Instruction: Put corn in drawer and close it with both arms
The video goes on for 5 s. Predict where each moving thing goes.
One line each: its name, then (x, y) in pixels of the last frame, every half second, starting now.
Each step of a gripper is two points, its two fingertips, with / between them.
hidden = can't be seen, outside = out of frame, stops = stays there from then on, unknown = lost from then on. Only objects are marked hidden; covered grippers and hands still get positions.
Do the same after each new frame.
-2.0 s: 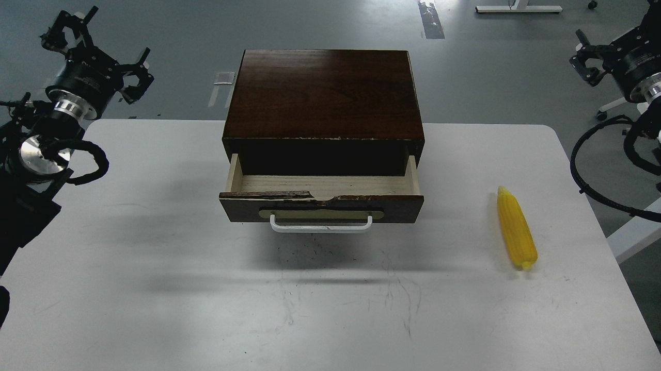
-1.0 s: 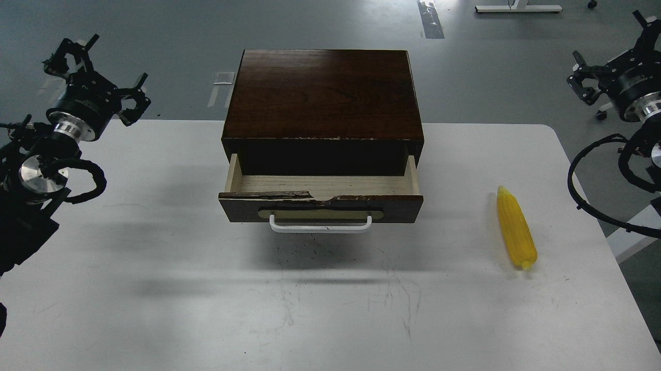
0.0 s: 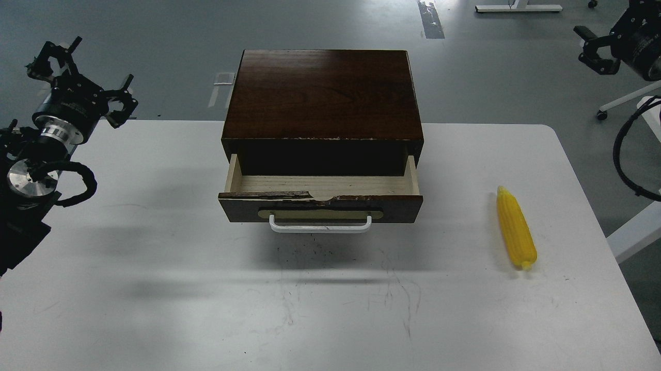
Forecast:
yellow corn cob: (516, 228) (516, 228) (516, 228) (516, 228) (510, 210) (468, 107) (351, 90) (345, 144) (339, 168) (339, 172) (360, 173)
robot's left gripper: (76, 38)/(125, 72) (71, 39)/(121, 73) (58, 40)/(108, 74) (57, 59)/(106, 92) (57, 58)/(106, 90) (47, 56)/(97, 89) (38, 52)/(89, 85) (18, 46)/(73, 81) (19, 46)/(73, 80) (4, 44)/(60, 79) outside/(54, 72)
robot's right gripper: outside/(587, 31) (520, 6)/(538, 44) (492, 162)/(531, 167) (510, 224)/(542, 226) (514, 228)/(522, 229) (485, 114)/(490, 114) (373, 101)/(377, 96) (363, 158)/(365, 151) (369, 183)/(374, 162) (356, 189)/(363, 156) (326, 154)/(349, 112)

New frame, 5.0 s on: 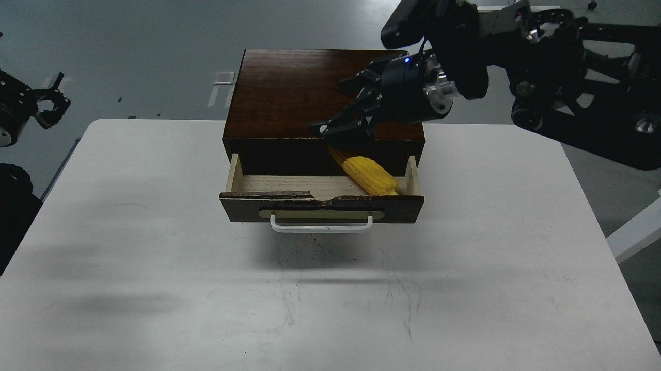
robot's left gripper: outside/(54, 71) (0, 11)/(59, 51) outside/(67, 18) outside (266, 8)/(266, 8) (304, 137)/(304, 137) (344, 205)/(344, 205) (334, 237)/(334, 237) (324, 233)/(324, 233) (323, 240)/(323, 240) (320, 245)/(320, 245)
robot's right gripper: (320, 138)/(347, 98) outside outside outside outside outside outside (637, 75)/(583, 104) (645, 81)/(591, 109) (653, 83)/(599, 111) (656, 79)/(600, 107)

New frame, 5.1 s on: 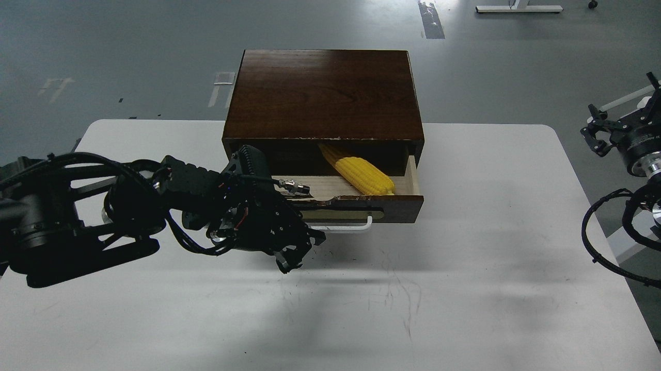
yellow corn cob: (362, 173) (361, 173) (360, 170) (359, 165) (360, 158) (360, 153) hidden hidden hidden hidden hidden
wooden drawer with white handle: (321, 192) (321, 191) (321, 189) (321, 181) (321, 172) (321, 165) (321, 159) stops
robot's left gripper: (319, 246)/(319, 246) (318, 245)/(318, 245) (312, 236)/(312, 236) (303, 223)/(303, 223) (298, 209)/(298, 209) (298, 202)/(298, 202) (297, 191)/(297, 191) (293, 187)/(293, 187) (292, 186)/(292, 186) (312, 192)/(312, 192) (238, 20)/(238, 20)
robot's right gripper: (656, 79)/(600, 107) (656, 78)/(601, 106) (657, 76)/(601, 105) (659, 71)/(602, 100) outside/(608, 95) outside/(612, 94) outside/(618, 96) outside/(618, 97) outside/(618, 97) outside/(623, 99) outside/(640, 79)

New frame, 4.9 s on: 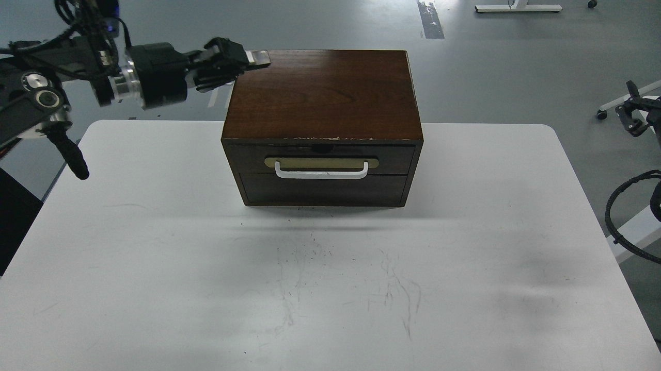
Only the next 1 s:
robot's left gripper: (273, 63)/(273, 63) outside/(103, 22) (43, 58)/(95, 90)

